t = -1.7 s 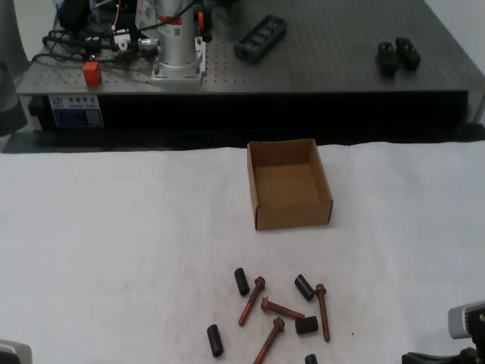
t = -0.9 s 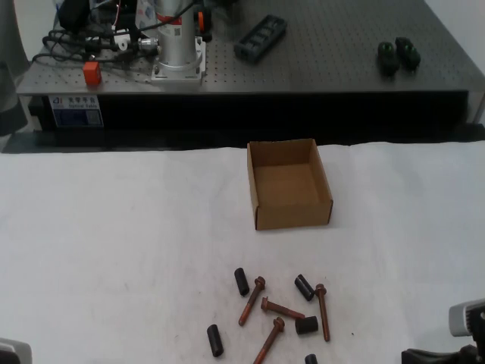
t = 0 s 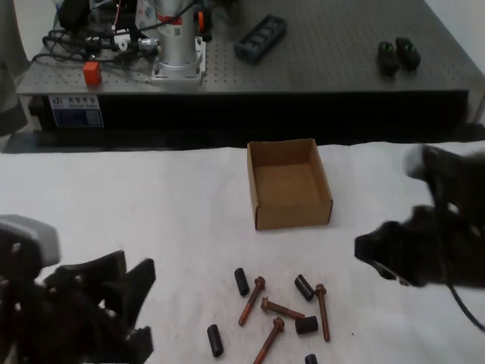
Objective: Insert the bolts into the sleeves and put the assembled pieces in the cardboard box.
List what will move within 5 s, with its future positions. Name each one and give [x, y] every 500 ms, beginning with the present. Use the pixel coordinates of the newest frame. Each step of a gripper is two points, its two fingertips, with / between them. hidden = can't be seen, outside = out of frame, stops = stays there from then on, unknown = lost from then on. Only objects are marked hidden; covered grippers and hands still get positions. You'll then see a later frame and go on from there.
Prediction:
rusty bolt: [323, 311] [323, 316] [323, 321] [324, 325] [328, 326] [333, 325] [341, 324] [366, 330] [391, 336] [395, 336] [395, 336]
black sleeve: [305, 287] [301, 291] [298, 295] [296, 298] stops
black sleeve: [306, 325] [302, 325] [297, 324] stops
left gripper: [121, 256]/[150, 264] [126, 262]/[155, 270] [131, 269]/[160, 277] [135, 274]/[164, 282] [136, 274]/[165, 283] [145, 284]/[172, 294] [166, 292]/[192, 304] [194, 278]/[218, 289] [221, 265]/[245, 274] [226, 273]/[249, 281] [231, 287]/[247, 292]
right gripper: [356, 253]/[361, 242] [342, 279]/[352, 270] [328, 306]/[342, 298] [317, 327]/[334, 320] [321, 331]/[340, 323] [326, 329]/[342, 323] [335, 323]/[344, 320] [359, 327]/[370, 324] [384, 331]/[395, 328] [388, 331]/[400, 328] [388, 331]/[399, 328]

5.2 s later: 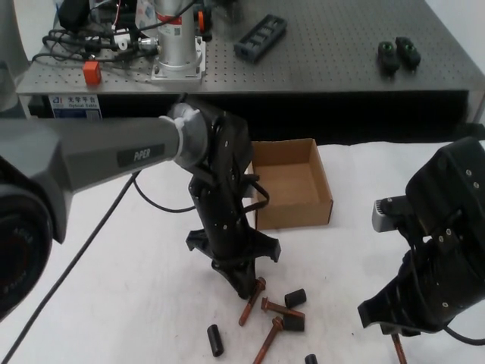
rusty bolt: [395, 336] [346, 215] [318, 170] [305, 177] [292, 178] [280, 152] [276, 136] [293, 162] [292, 187] stops
black sleeve: [243, 284] [256, 246] [266, 231] [275, 233] [281, 223] [276, 172] [276, 134] [294, 154] [292, 182] stops
left gripper: [241, 293]/[247, 295] [253, 250]/[260, 255] [263, 233]/[271, 240] [273, 233]/[279, 241] [279, 223]/[285, 232] [272, 172]/[280, 180] [271, 135]/[280, 141] [287, 151]/[298, 154] [273, 155]/[293, 158] [234, 104]/[253, 110] [190, 194]/[209, 198]
right gripper: [388, 331]/[399, 328] [340, 209]/[348, 202] [313, 163]/[319, 154] [300, 168]/[306, 158] [297, 171]/[304, 161] [339, 167]/[345, 156] [376, 176]/[382, 164] [393, 226]/[398, 213] [384, 251]/[391, 239] [336, 318]/[354, 311] [310, 356]/[330, 355]

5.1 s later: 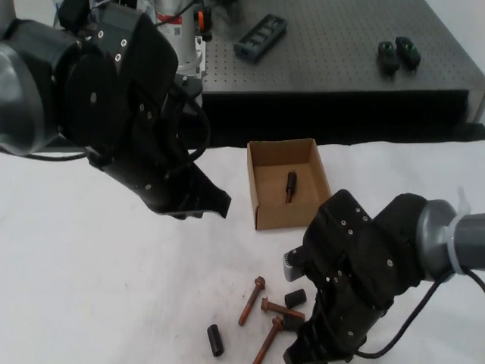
rusty bolt: [268, 342] [268, 342] [268, 342] [268, 342] [268, 342] [268, 343] [274, 283] [287, 250] [304, 236] [322, 221] [319, 211]
black sleeve: hidden hidden hidden hidden hidden hidden [365, 318] [357, 296] [342, 259] [328, 222] [319, 208]
left gripper: [181, 212]/[200, 216] [189, 228]/[208, 233] [197, 243]/[217, 250] [225, 314]/[245, 323] [258, 343]/[276, 354] [264, 340]/[282, 355] [270, 275]/[281, 283] [284, 233]/[292, 241] [303, 208]/[310, 217] [322, 183]/[328, 194] [304, 185]/[310, 196]
right gripper: [305, 362]/[325, 362] [309, 362]/[325, 362] [313, 362]/[325, 362] [320, 362]/[331, 362] [391, 345]/[402, 340] [405, 343]/[414, 337] [370, 338]/[376, 329] [347, 312]/[352, 302] [331, 271]/[337, 261] [316, 230]/[322, 220] [307, 208]/[316, 199]

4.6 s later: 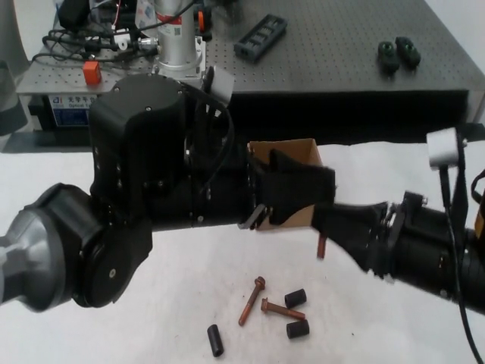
rusty bolt: [325, 218] [318, 209] [310, 199] [305, 193] hidden hidden hidden hidden hidden [315, 193] [315, 193]
black sleeve: [325, 215] [317, 206] [309, 197] [305, 192] hidden hidden hidden hidden hidden [314, 191] [314, 191]
black sleeve: [296, 298] [296, 298] [296, 298] [296, 298] [296, 298] [296, 298] [296, 298] hidden hidden hidden [354, 211]
left gripper: [326, 177]/[332, 189] [298, 187]/[305, 198] [270, 197]/[277, 207] [253, 207]/[260, 216] [250, 216]/[257, 225] [248, 224]/[255, 234] [244, 234]/[252, 244] [232, 255]/[244, 265] [228, 282]/[246, 292] [241, 295]/[256, 301] [247, 296]/[256, 302]
right gripper: [313, 222]/[319, 212] [305, 205]/[316, 196] [297, 187]/[312, 181] [293, 195]/[308, 188] [295, 240]/[304, 227] [297, 285]/[300, 266] [298, 309]/[298, 291] [302, 292]/[303, 281] [322, 255]/[326, 246] [347, 226]/[354, 218] [355, 223]/[362, 214]

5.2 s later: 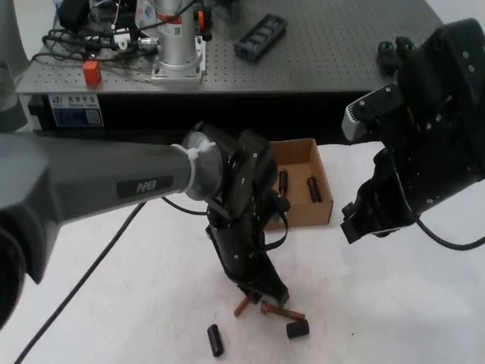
rusty bolt: [252, 295] [274, 161] [282, 159] [280, 156] [277, 154] [285, 169] [314, 135] [314, 142] [306, 162] [298, 183] hidden
black sleeve: [353, 214] [302, 289] [273, 239] [275, 222] [277, 201] [285, 173] [314, 131] [314, 138] [305, 158] [296, 179] hidden
left gripper: [249, 293]/[257, 300] [274, 146]/[281, 155] [283, 143]/[289, 152] [281, 140]/[287, 149] [279, 136]/[285, 145] [284, 135]/[291, 145] [282, 162]/[288, 172] [271, 184]/[277, 194] [259, 203]/[266, 213] [246, 222]/[255, 231] [232, 243]/[242, 254]
right gripper: [355, 226]/[361, 218] [302, 304]/[305, 293] [271, 253]/[275, 242] [272, 235]/[277, 224] [273, 213]/[278, 203] [279, 184]/[285, 173] [304, 144]/[313, 135] [305, 164]/[313, 154] [299, 200]/[306, 188] [294, 236]/[299, 222] [283, 285]/[288, 270]

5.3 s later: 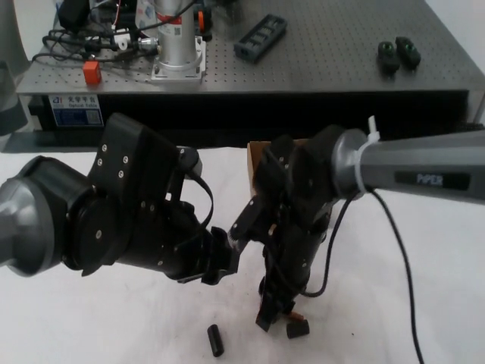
rusty bolt: [282, 312] [280, 309] [332, 222] [384, 268] [412, 288] [415, 285] [373, 201] [334, 135] [330, 144] stops
black sleeve: [298, 329] [299, 335] [299, 334] hidden hidden hidden hidden [319, 212] [319, 201] [320, 193] [322, 180]
left gripper: [223, 257]/[233, 268] [224, 259]/[234, 270] [243, 270]/[256, 281] [286, 313]/[290, 331] [296, 331]/[296, 348] [300, 327]/[301, 339] [309, 251]/[314, 262] [319, 219]/[326, 231] [319, 208]/[326, 219] [320, 200]/[328, 212] [322, 188]/[330, 199]
right gripper: [275, 317]/[282, 300] [274, 312]/[278, 304] [324, 219]/[332, 212] [376, 263]/[385, 256] [403, 282]/[413, 275] [406, 278]/[415, 271] [365, 194]/[373, 185] [328, 126]/[335, 116] [323, 135]/[330, 125] stops

